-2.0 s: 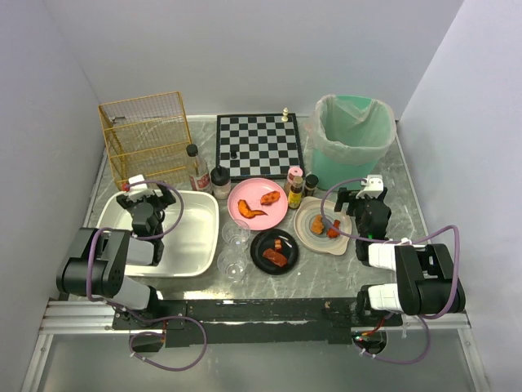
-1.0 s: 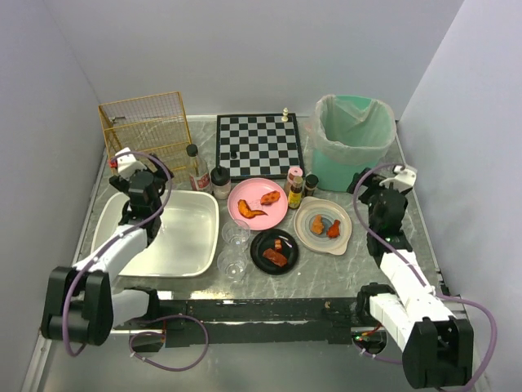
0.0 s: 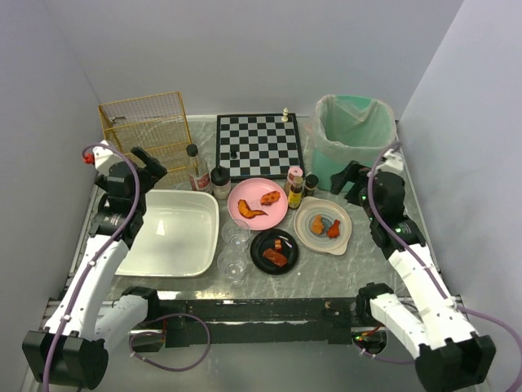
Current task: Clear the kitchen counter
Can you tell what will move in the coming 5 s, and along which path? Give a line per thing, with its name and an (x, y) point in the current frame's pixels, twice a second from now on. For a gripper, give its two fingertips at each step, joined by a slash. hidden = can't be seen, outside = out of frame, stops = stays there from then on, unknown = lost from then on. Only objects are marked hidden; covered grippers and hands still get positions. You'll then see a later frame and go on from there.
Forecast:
robot's left gripper: (131, 179)/(155, 160) (126, 181)/(149, 161) (146, 186)/(169, 170) (147, 185)/(171, 170) (148, 185)/(171, 170) (171, 187)/(198, 178) (180, 172)/(209, 164) (180, 171)/(209, 164) (182, 168)/(209, 161) (183, 171)/(208, 165) (185, 171)/(206, 165)
robot's right gripper: (333, 177)/(356, 185) (280, 191)/(305, 188) (245, 220)/(267, 213) (236, 224)/(258, 217) (230, 215)/(252, 206) (240, 196)/(264, 185) (274, 190)/(299, 185) (282, 194)/(307, 189) stops

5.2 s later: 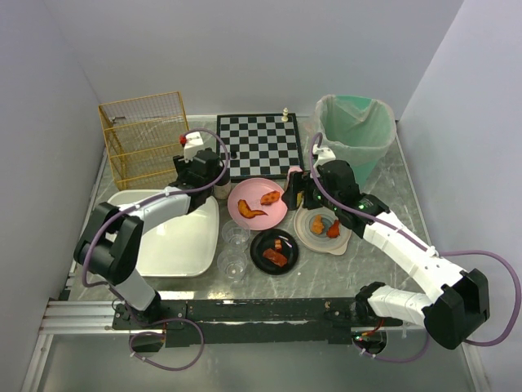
tall clear bottle with red label: hidden hidden (181, 145) (169, 115) (159, 90) (160, 87) (163, 92) (165, 103) (167, 112) stops
robot's left gripper: (186, 171)/(205, 166) (185, 171)/(204, 166) (167, 146)/(188, 141) (137, 88)/(160, 82) (142, 82)/(164, 78) (142, 76)/(163, 72) (147, 81)/(168, 78) (153, 93)/(172, 91) (156, 103)/(175, 101) stops

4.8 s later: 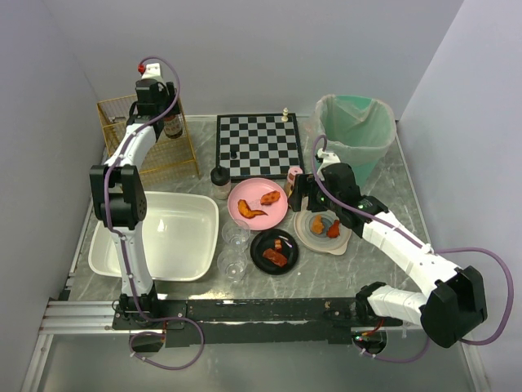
wide glass jar with black lid: (221, 182) (221, 182) (221, 182) (221, 182) (221, 182) (221, 182) (221, 182) (221, 182) (221, 182) (210, 159) (171, 144)
robot's left gripper: (157, 106)/(176, 103) (154, 105)/(178, 102) (151, 100)/(177, 97) (148, 106)/(176, 100) (201, 152)/(229, 150) (206, 167)/(233, 165) (209, 175)/(235, 175) (211, 180)/(233, 179) (212, 180)/(231, 180) (198, 154)/(218, 151) (155, 143)/(174, 136)

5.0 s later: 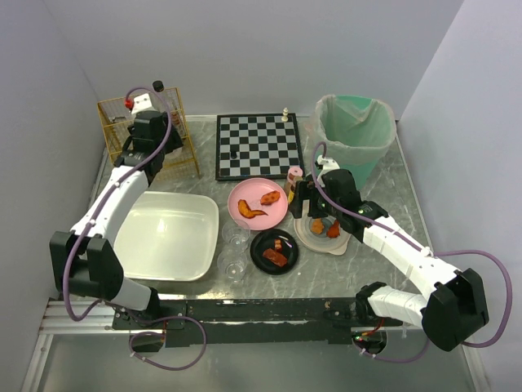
wide glass jar with black lid: (170, 144) (174, 149) (178, 155) (180, 158) stops
robot's left gripper: (156, 143)/(175, 136) (162, 148)/(180, 142) (166, 154)/(184, 148) (167, 157)/(187, 151) (167, 162)/(192, 154) (168, 159)/(194, 151) (190, 146)/(219, 141) (256, 165)/(282, 172) (283, 175)/(307, 187) (288, 181)/(311, 192) (286, 186)/(305, 194)
robot's right gripper: (289, 207)/(313, 205) (290, 208)/(314, 206) (290, 208)/(314, 206) (290, 208)/(314, 206) (290, 208)/(314, 206) (295, 203)/(320, 201) (308, 194)/(334, 196) (324, 184)/(350, 191) (330, 188)/(356, 196) stops

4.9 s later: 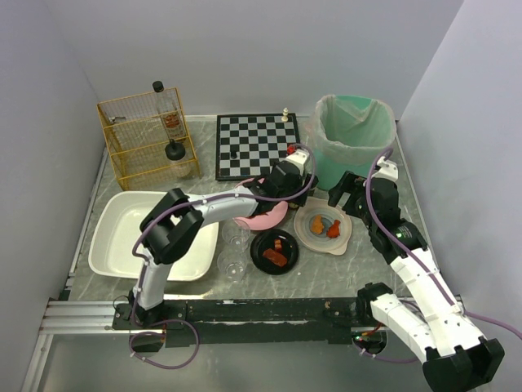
small bottle with yellow label: (295, 194) (295, 194) (295, 194) (270, 174) (244, 153) hidden hidden hidden hidden (159, 160) (159, 160)
robot's left gripper: (286, 185)/(306, 194) (289, 190)/(302, 196) (291, 191)/(301, 196) (289, 187)/(300, 192) (249, 148)/(262, 151) (161, 140)/(174, 137) (137, 146)/(149, 141) (145, 150)/(157, 146) (150, 158)/(161, 154) (151, 160)/(162, 156) (145, 161)/(164, 155)
robot's right gripper: (331, 191)/(357, 199) (331, 193)/(355, 201) (330, 195)/(354, 202) (325, 196)/(349, 203) (319, 195)/(343, 202) (313, 198)/(337, 203) stops

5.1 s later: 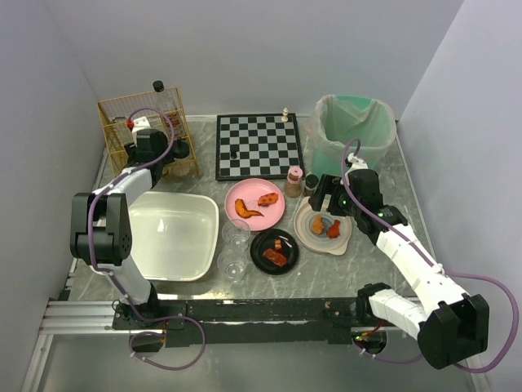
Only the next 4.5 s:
spice jar with pink lid: (294, 181) (294, 181) (294, 181) (294, 181) (294, 181) (294, 181) (294, 181) (294, 181) (294, 181) (288, 147)
robot's left gripper: (145, 162)/(164, 154) (138, 149)/(159, 140) (163, 120)/(188, 113) (255, 150)/(278, 154) (278, 152)/(302, 158) (283, 167)/(306, 175) (286, 166)/(307, 173) (286, 171)/(301, 177) (288, 171)/(300, 176) (282, 135)/(296, 139)
robot's right gripper: (310, 200)/(333, 204) (310, 200)/(333, 204) (318, 196)/(343, 202) (335, 193)/(361, 202) (339, 194)/(364, 204) (337, 195)/(363, 205) (336, 197)/(361, 207) (334, 198)/(359, 207) (333, 197)/(358, 207) (330, 198)/(354, 207)

